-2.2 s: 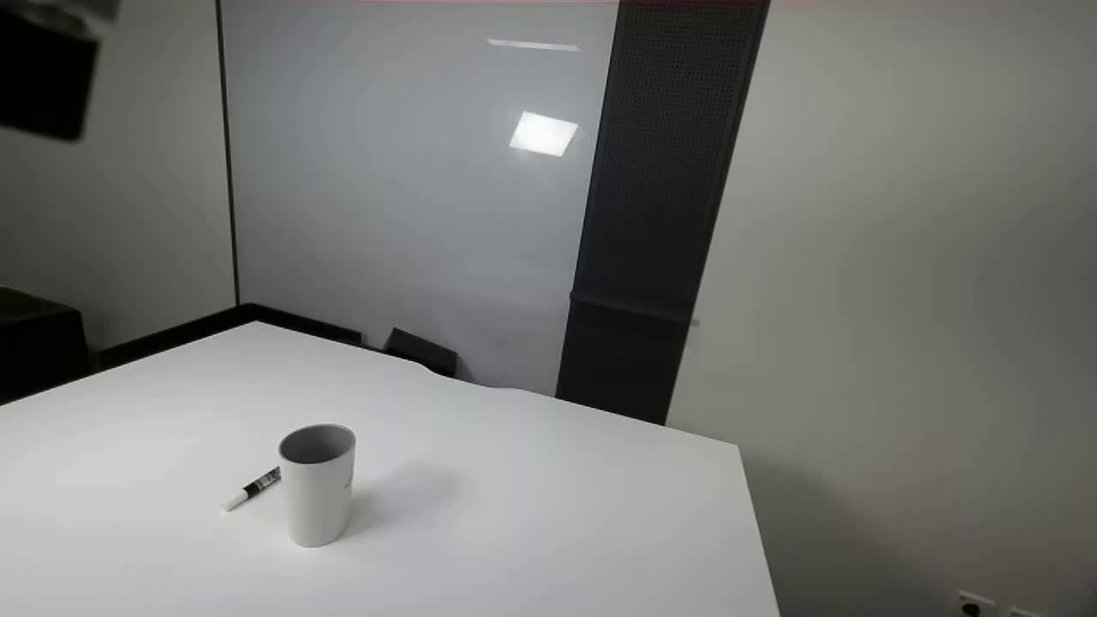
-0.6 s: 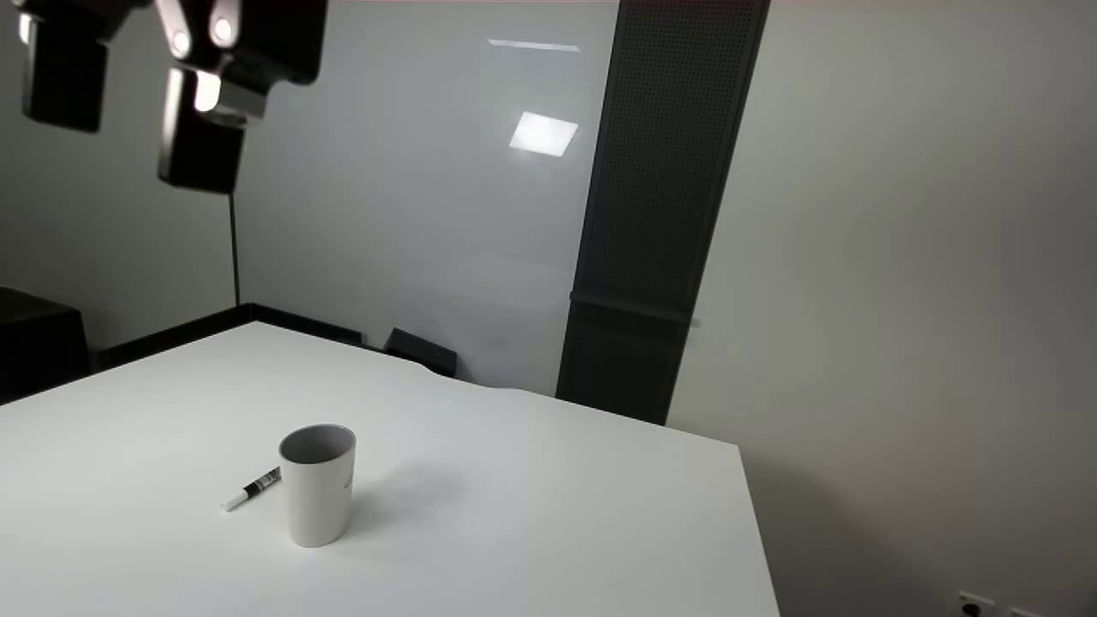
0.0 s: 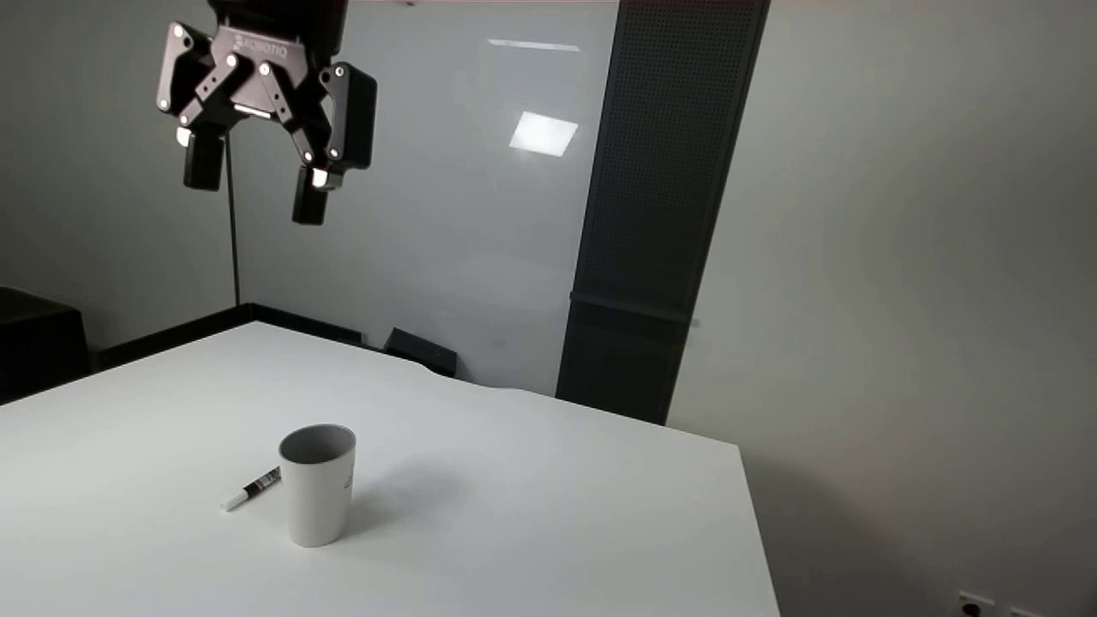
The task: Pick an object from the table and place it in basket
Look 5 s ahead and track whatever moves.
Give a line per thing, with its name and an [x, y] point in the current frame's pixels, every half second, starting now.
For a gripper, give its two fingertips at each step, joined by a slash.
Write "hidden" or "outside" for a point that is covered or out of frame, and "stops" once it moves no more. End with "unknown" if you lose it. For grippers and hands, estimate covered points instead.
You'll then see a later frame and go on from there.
gripper: [303, 221]/[205, 188] [326, 236]/[249, 213] [322, 232]/[262, 211] [315, 234]/[260, 214] [314, 236]/[257, 219] [306, 267]/[251, 250] [302, 320]/[253, 298] [297, 346]/[248, 324] [300, 361]/[251, 339] [304, 395]/[257, 374] [317, 400]/[272, 381]

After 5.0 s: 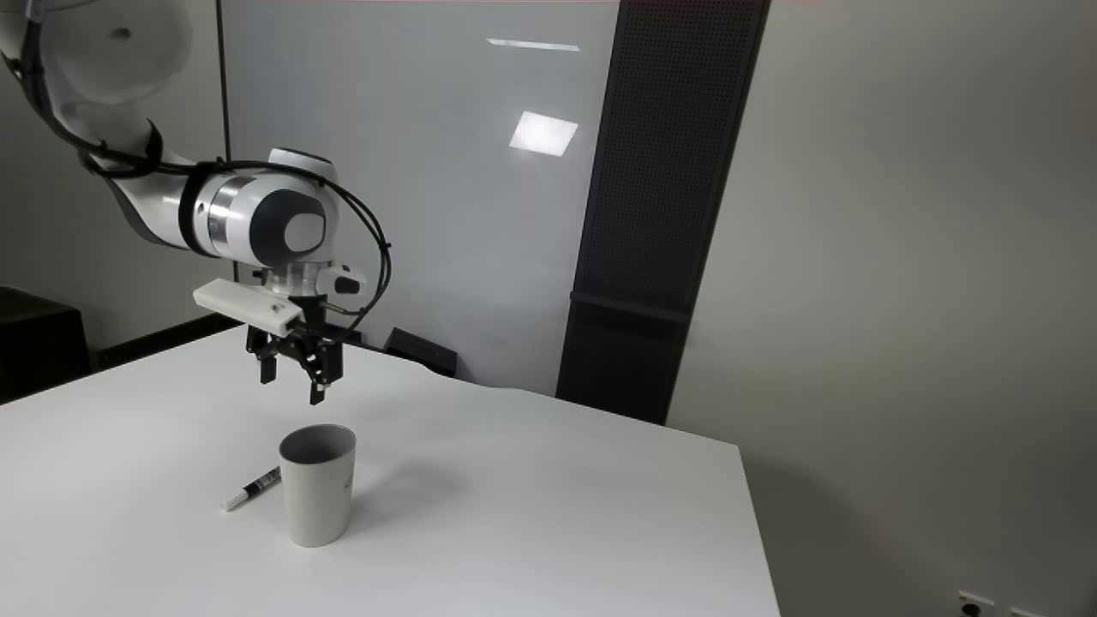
black and white marker: [264, 483] [264, 483] [264, 483] [264, 483] [264, 483] [264, 483] [264, 483] [264, 483] [270, 479] [285, 469] [299, 459]
gripper: [317, 400]/[272, 381] [317, 425]/[273, 405] [325, 444]/[281, 424] [324, 448]/[279, 428] [322, 455]/[278, 436] [322, 457]/[278, 437] [323, 460]/[279, 440] [319, 468]/[284, 453] [317, 466]/[302, 460] [322, 467]/[309, 461] [338, 451]/[325, 446]

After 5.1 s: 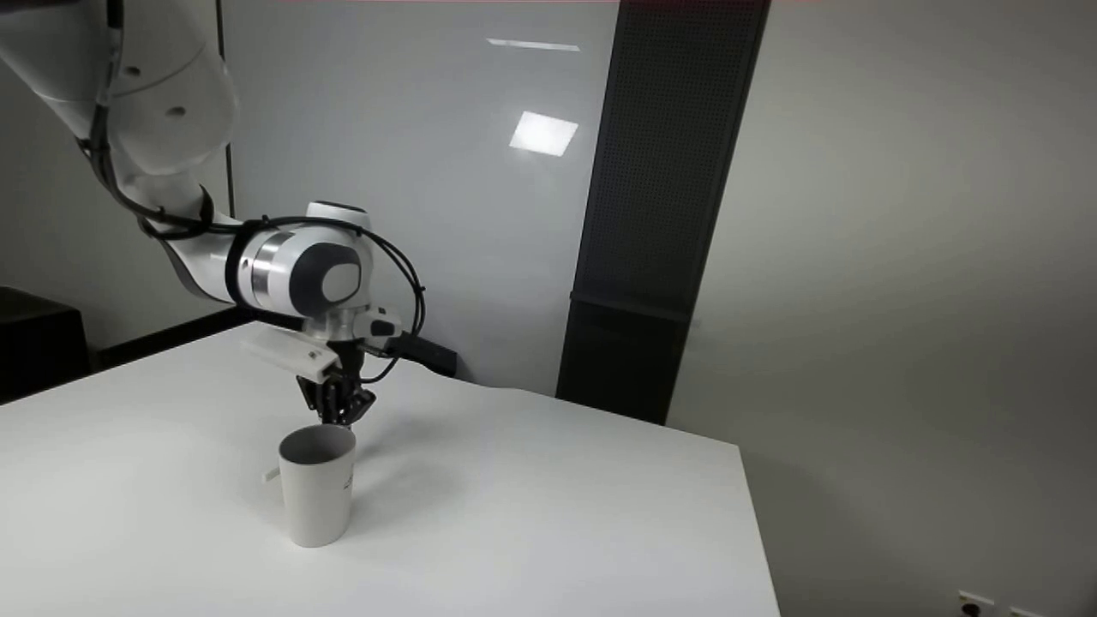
black and white marker: [303, 456] [319, 406] [350, 363] [394, 347] [421, 346] [397, 327] [366, 329] [350, 350] [343, 375] [335, 389] [329, 393]
gripper: [341, 440]/[329, 434] [356, 398]/[344, 391] [387, 349]/[375, 342] [430, 323]/[417, 317] [462, 313]/[447, 308] [432, 291]/[418, 285] [400, 292]/[386, 285] [386, 323]/[372, 317] [381, 347]/[367, 340] [374, 358]/[361, 352] [364, 352]/[350, 346]

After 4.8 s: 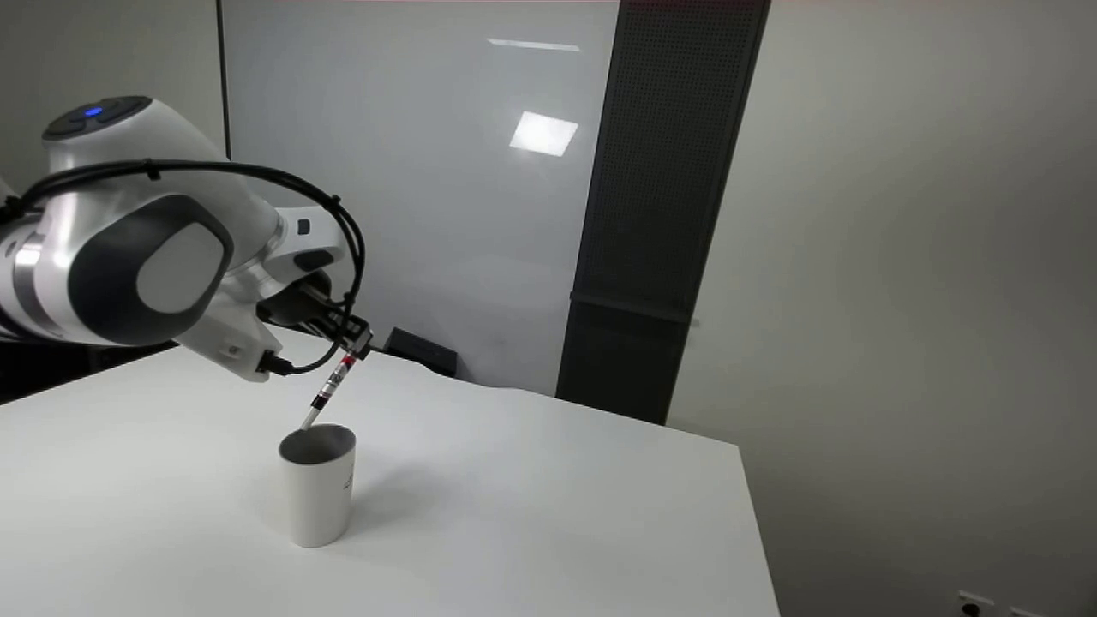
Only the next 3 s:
black and white marker: [331, 386] [326, 405] [327, 423] [322, 452] [317, 473] stops
gripper: [369, 352]/[355, 346] [364, 367]/[350, 361] [365, 387]/[351, 381] [366, 403]/[351, 397] [378, 419]/[346, 404] [385, 422]/[336, 402] [373, 425]/[314, 407]

